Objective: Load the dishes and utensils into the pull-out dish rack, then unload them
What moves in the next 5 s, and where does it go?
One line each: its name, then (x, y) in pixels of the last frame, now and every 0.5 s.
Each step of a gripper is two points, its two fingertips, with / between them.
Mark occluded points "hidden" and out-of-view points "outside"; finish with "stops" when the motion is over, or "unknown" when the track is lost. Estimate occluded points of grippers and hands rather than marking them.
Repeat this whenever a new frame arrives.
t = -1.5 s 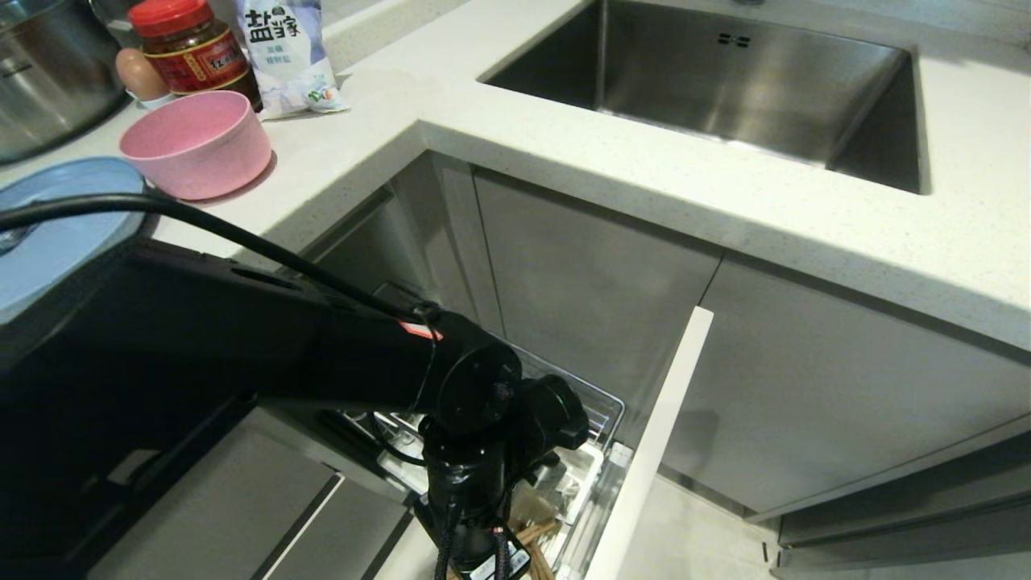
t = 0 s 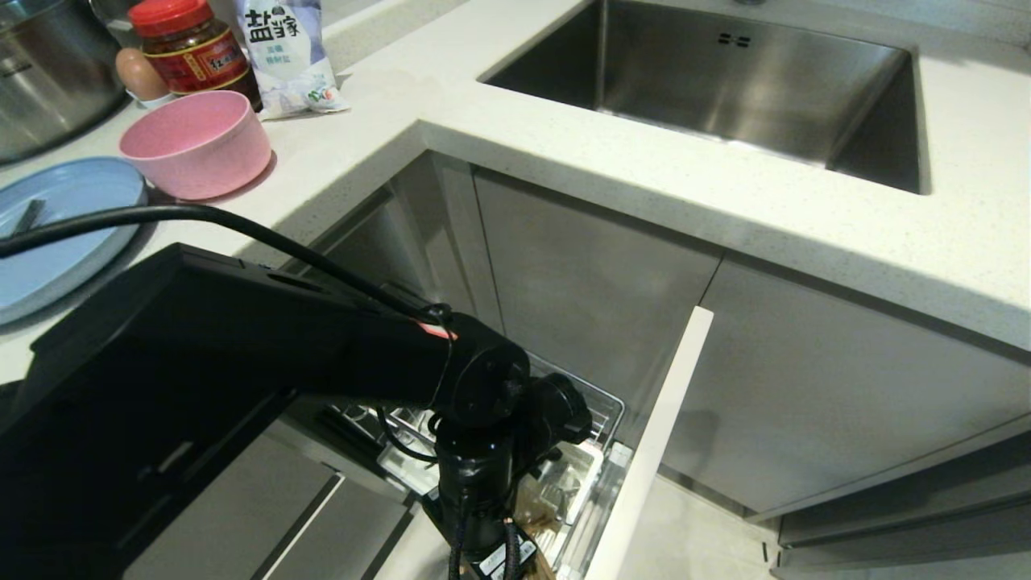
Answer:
robot's left gripper: (459, 541)/outside (442, 503)/(505, 568) (415, 442)/(453, 470) (354, 339)/(356, 340) (112, 163)/(115, 163) outside outside outside outside outside outside

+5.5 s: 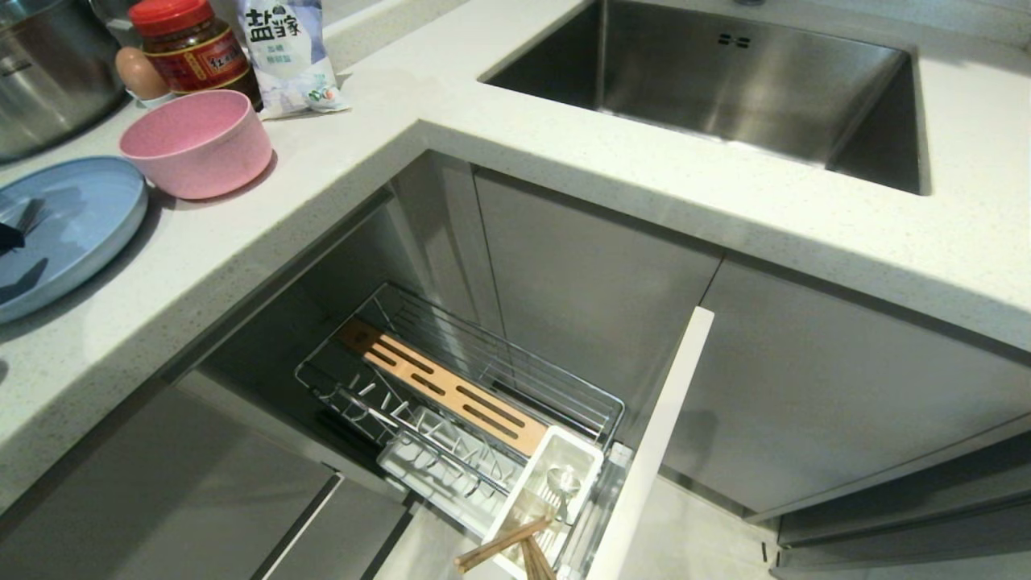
metal fork: (13, 235) (13, 235) (15, 234) (14, 234) (13, 237) (13, 235) (6, 186) (41, 150) (145, 245) (301, 396) (419, 486)
robot's left gripper: outside/(10, 245) outside/(43, 257) outside/(73, 259) outside/(47, 270) outside/(13, 275) outside outside (10, 165)/(15, 163) (187, 229)/(190, 227) (370, 389)/(374, 390) (464, 490)/(468, 491)

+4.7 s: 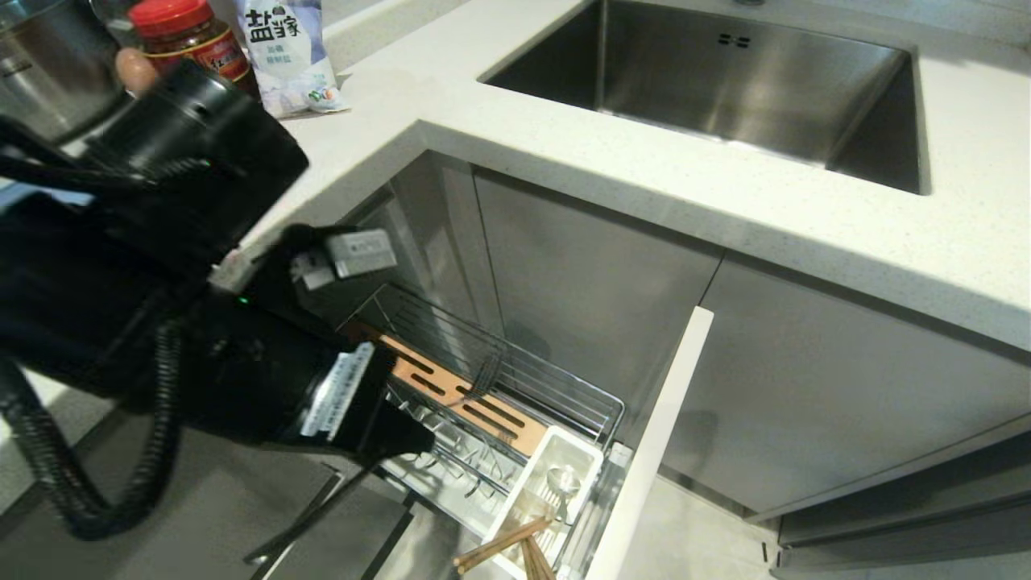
metal fork: (380, 459) (453, 509) (493, 523) (514, 518) (521, 512) (524, 507) (525, 504) (527, 504) (534, 498) (540, 495) (541, 495)
robot's left gripper: (424, 439)/(428, 439) (485, 511)/(489, 512) (510, 523)/(514, 524) (535, 507)/(539, 508) (539, 509)/(543, 510) (539, 505)/(543, 505) (540, 498)/(544, 499) (540, 500)/(544, 501) (521, 495)/(564, 500) (508, 485)/(577, 491) (480, 436)/(529, 442)

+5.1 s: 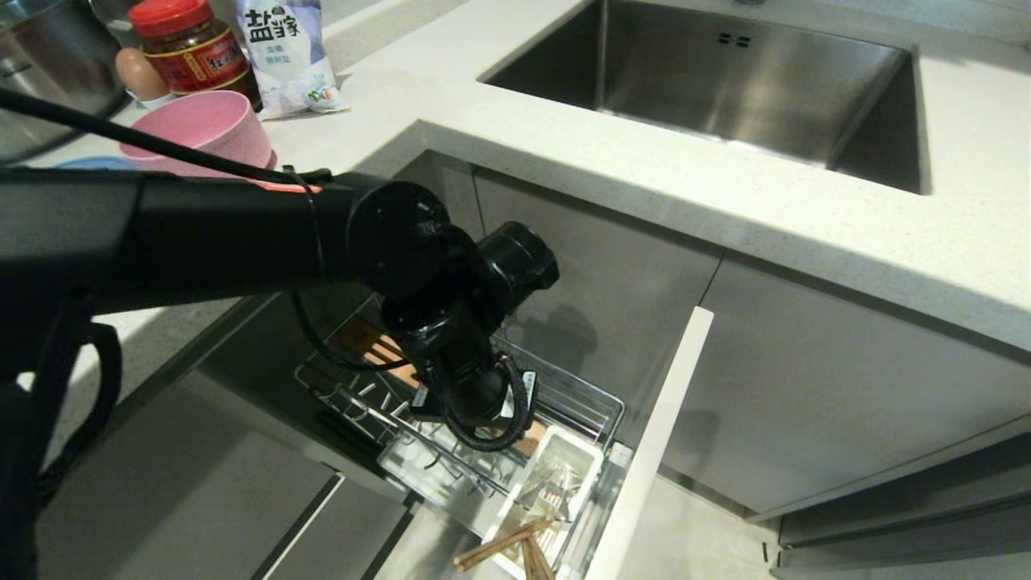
robot's left gripper: (477, 429)/(521, 434) (467, 384)/(469, 384) (367, 288)/(369, 288) (207, 141)/(209, 141) (166, 63)/(168, 62) (173, 101)/(231, 89) (168, 102)/(263, 84) (208, 122)/(305, 106) (214, 130)/(314, 114) (239, 127)/(283, 120) (248, 116)/(252, 115)

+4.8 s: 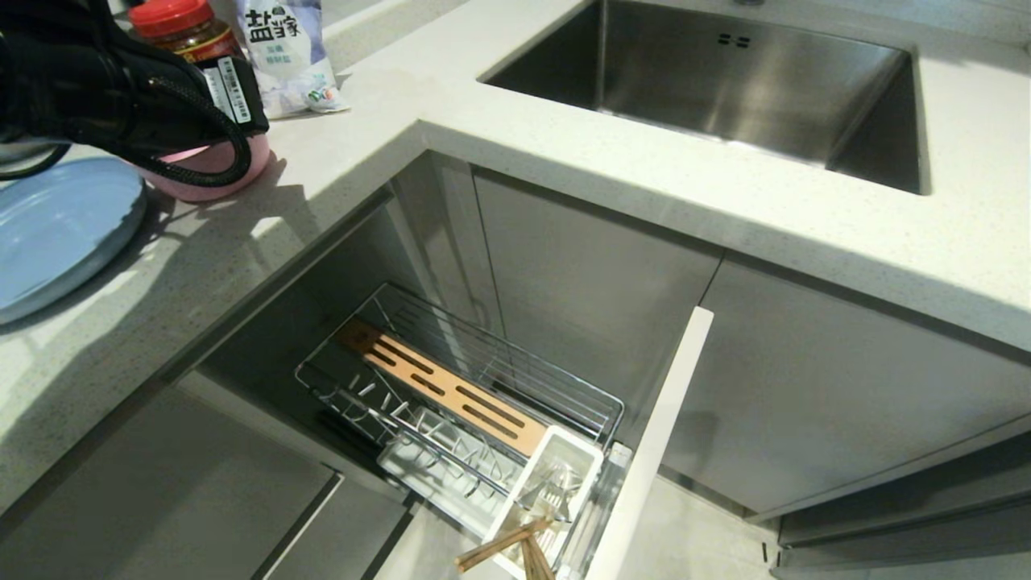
pink bowl: (197, 147) (191, 126) (186, 105) (204, 105) (315, 189) (422, 270) (474, 316) (487, 325) (499, 334) (507, 339) (510, 346)
robot's left gripper: (255, 121)/(260, 120) (210, 91)/(212, 91) (154, 7)/(157, 6) (208, 7)/(210, 6) (354, 133)/(356, 131) (429, 198)/(430, 196) (475, 258)/(475, 256) (488, 274)/(488, 273) (498, 291)/(499, 289) (505, 301)/(506, 300) (510, 313)/(511, 311)

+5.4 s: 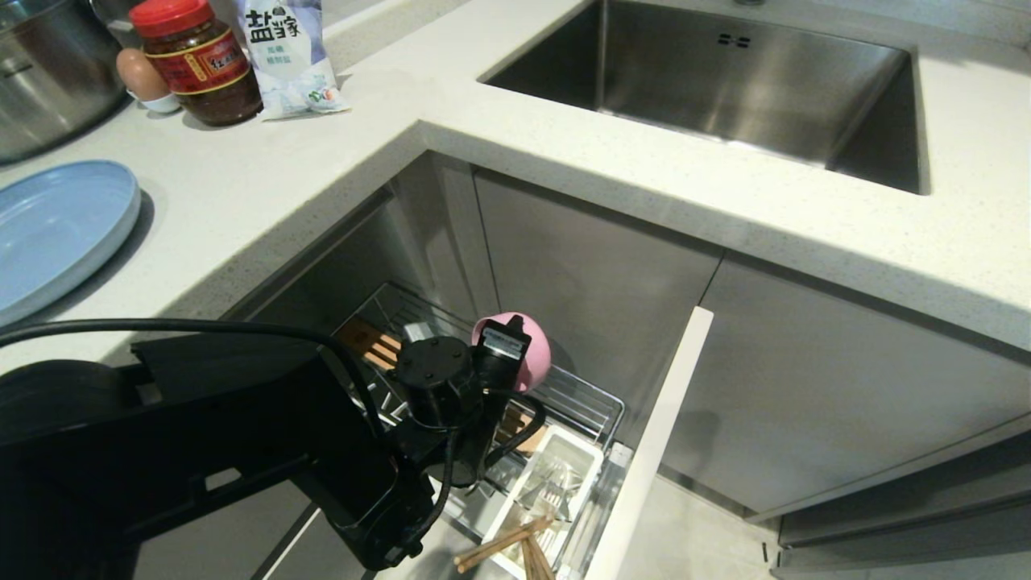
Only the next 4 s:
robot's left gripper: (516, 320)/(517, 319) (512, 308)/(512, 307) (513, 317)/(513, 316) (516, 328)/(517, 327) (512, 337)/(520, 317) (505, 353)/(523, 310) (494, 348)/(521, 292) (497, 340)/(528, 294) (502, 279)/(503, 278)

